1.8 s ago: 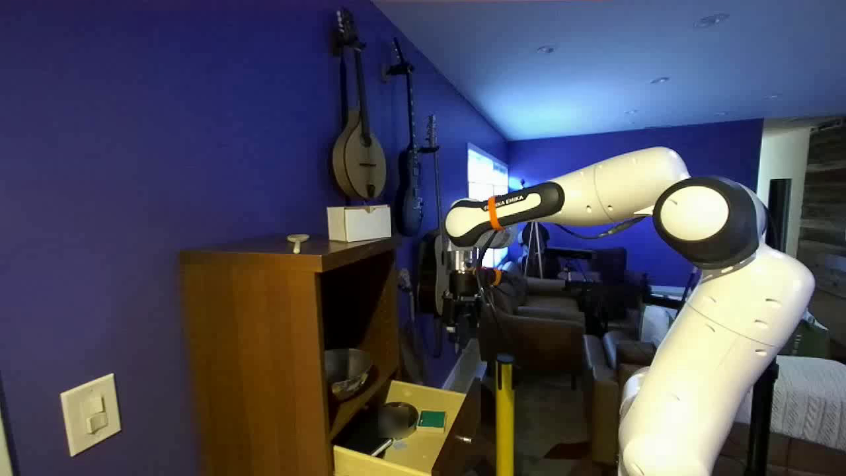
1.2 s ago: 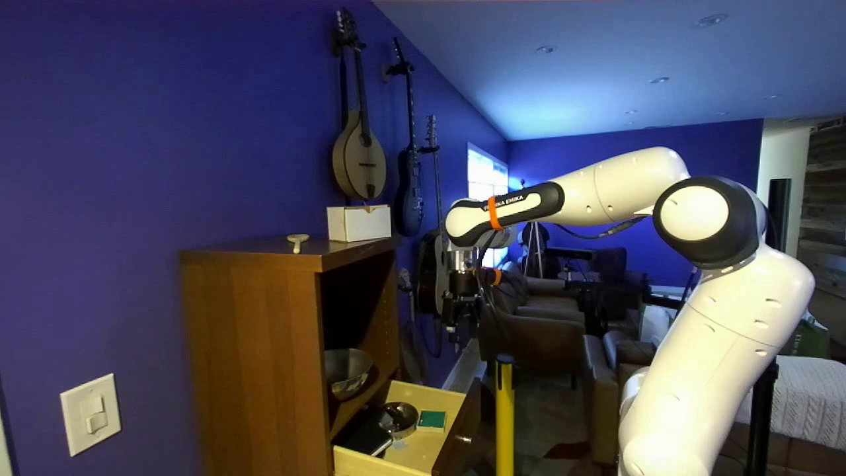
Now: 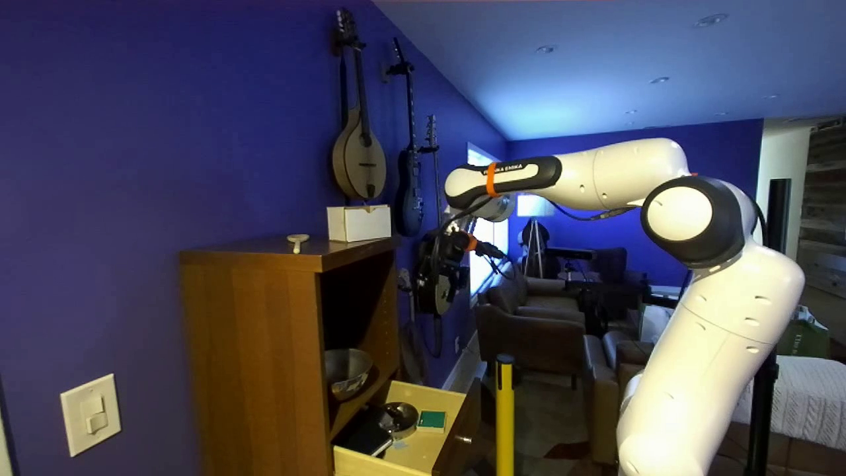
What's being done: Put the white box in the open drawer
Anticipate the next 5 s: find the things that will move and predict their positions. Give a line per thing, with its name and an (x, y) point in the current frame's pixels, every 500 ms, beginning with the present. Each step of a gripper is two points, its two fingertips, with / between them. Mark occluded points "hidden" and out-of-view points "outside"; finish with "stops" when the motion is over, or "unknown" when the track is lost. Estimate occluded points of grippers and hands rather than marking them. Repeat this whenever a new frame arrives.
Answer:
white cardboard box: (360, 223) (360, 223) (360, 223) (360, 223) (361, 223) (362, 222) (364, 221) (384, 217) (427, 225) (448, 274) (431, 348)
gripper: (450, 301)/(423, 295) (438, 249)/(412, 233) (413, 213)/(393, 190) (397, 213)/(375, 197) (396, 209)/(372, 204) (395, 210)/(383, 211) (389, 210)/(385, 210) (406, 212)/(402, 211) (455, 222)/(450, 220) (478, 264)/(474, 264) (459, 341)/(454, 343)

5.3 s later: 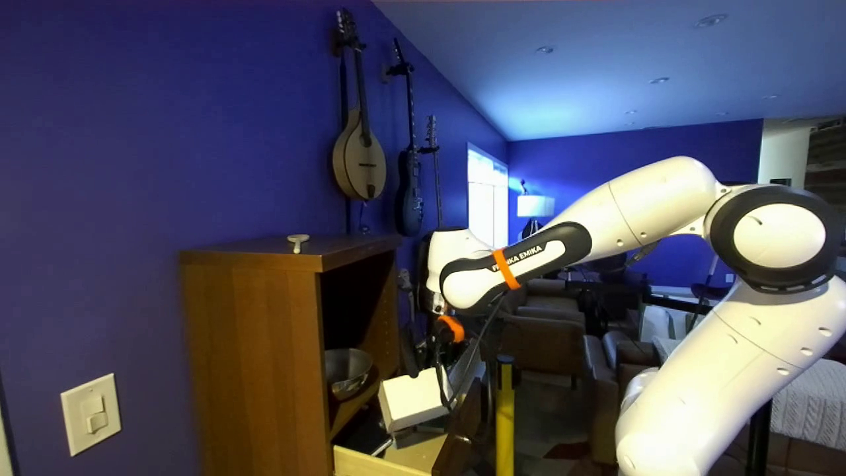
white cardboard box: (415, 399) (403, 393) (405, 400) (410, 396) (415, 396) (414, 411) (402, 423) (398, 429) (400, 433) (403, 438) (407, 442)
gripper: (443, 376)/(437, 377) (430, 373)/(425, 374) (433, 381)/(427, 382) (438, 378)/(432, 379) (445, 373)/(439, 373) (446, 389)/(440, 389) (435, 403)/(428, 403) (430, 410)/(423, 409) (431, 406)/(411, 406) (442, 376)/(407, 374) (440, 352)/(406, 350)

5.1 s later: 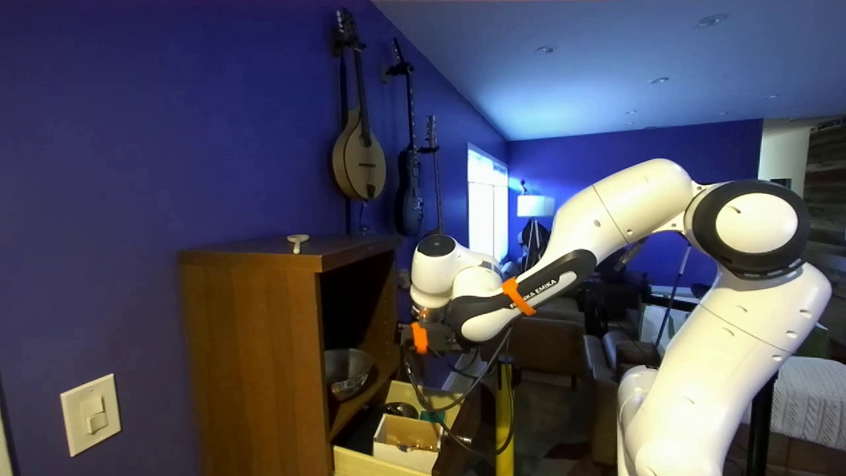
white cardboard box: (407, 443) (407, 443) (407, 443) (407, 443) (407, 443) (407, 443) (407, 443) (403, 441) (397, 419) (403, 418) (408, 428)
gripper: (441, 351)/(407, 350) (426, 370)/(391, 373) (426, 363)/(398, 373) (425, 360)/(401, 373) (428, 380)/(416, 398) (431, 400)/(422, 420) (416, 424)/(408, 437) (405, 432)/(404, 434) (401, 404)/(400, 404) (404, 394)/(404, 395) (417, 417)/(416, 419)

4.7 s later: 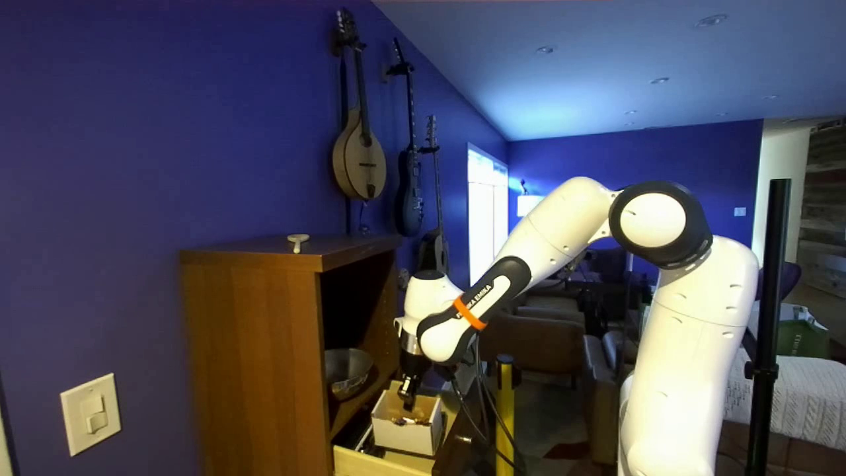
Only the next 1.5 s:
white cardboard box: (407, 422) (408, 431) (408, 441) (408, 448)
gripper: (409, 404)/(408, 405) (418, 419)/(417, 420) (417, 426)/(416, 427) (414, 436)/(413, 437)

